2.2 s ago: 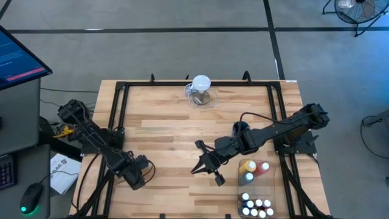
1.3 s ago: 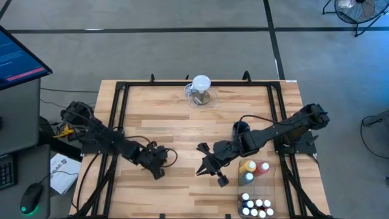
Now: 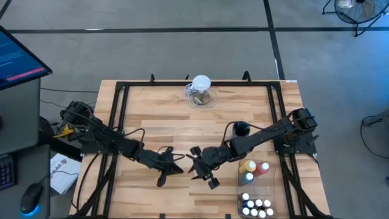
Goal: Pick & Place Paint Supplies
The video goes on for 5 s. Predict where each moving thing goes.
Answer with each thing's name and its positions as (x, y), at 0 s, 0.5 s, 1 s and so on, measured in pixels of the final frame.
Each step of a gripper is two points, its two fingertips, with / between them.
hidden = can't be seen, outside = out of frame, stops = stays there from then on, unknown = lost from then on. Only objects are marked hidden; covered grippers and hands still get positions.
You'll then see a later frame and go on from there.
thin paintbrush: (182, 172) (184, 172) (185, 171) (185, 170) (186, 170) (186, 169) hidden hidden (237, 125) (243, 125) hidden
robot's left gripper: (183, 172)/(183, 172) (184, 172)/(184, 172) (186, 172)/(186, 172) (186, 171)/(186, 171) (186, 171)/(186, 171) (186, 171)/(186, 171) (179, 171)/(178, 172) (174, 165)/(174, 166) stops
robot's right gripper: (192, 179)/(189, 174) (190, 178)/(186, 166) (189, 177)/(185, 167) (188, 175)/(186, 170) (187, 173)/(187, 171) (187, 170)/(187, 170) (194, 159)/(194, 159) (223, 133)/(223, 133) (235, 121)/(235, 121) (250, 120)/(250, 120) (255, 122)/(255, 122)

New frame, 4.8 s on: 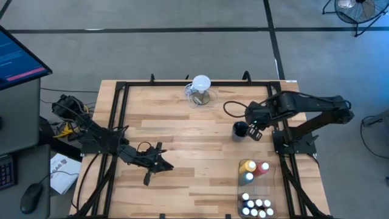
robot's left gripper: (173, 168)/(173, 169) (173, 168)/(173, 169) (173, 168)/(173, 169) (173, 168)/(173, 169) (173, 168)/(173, 169) (173, 168)/(173, 169) (173, 168)/(173, 168) (174, 166)/(174, 167) (177, 160)/(176, 161) (178, 157)/(178, 157) (178, 157)/(178, 157)
robot's right gripper: (255, 122)/(255, 122) (253, 123)/(253, 123) (247, 124)/(247, 124) (245, 124)/(245, 124) (244, 126)/(247, 122) (244, 123)/(248, 117) (241, 125)/(245, 120) (237, 143)/(237, 136) (243, 140)/(242, 133) (244, 126)/(244, 119) (244, 125)/(245, 119)

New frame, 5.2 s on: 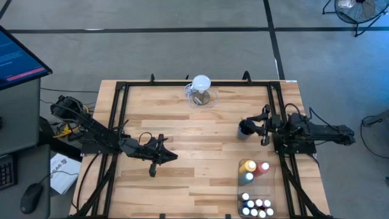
robot's left gripper: (178, 157)/(178, 157) (178, 157)/(178, 158) (178, 156)/(178, 156) (179, 152)/(178, 153) (176, 155)/(175, 156) (176, 155)/(176, 156) (175, 149)/(174, 150) (156, 140)/(156, 140) (151, 142)/(151, 142) (154, 142)/(154, 142) (156, 144)/(156, 145)

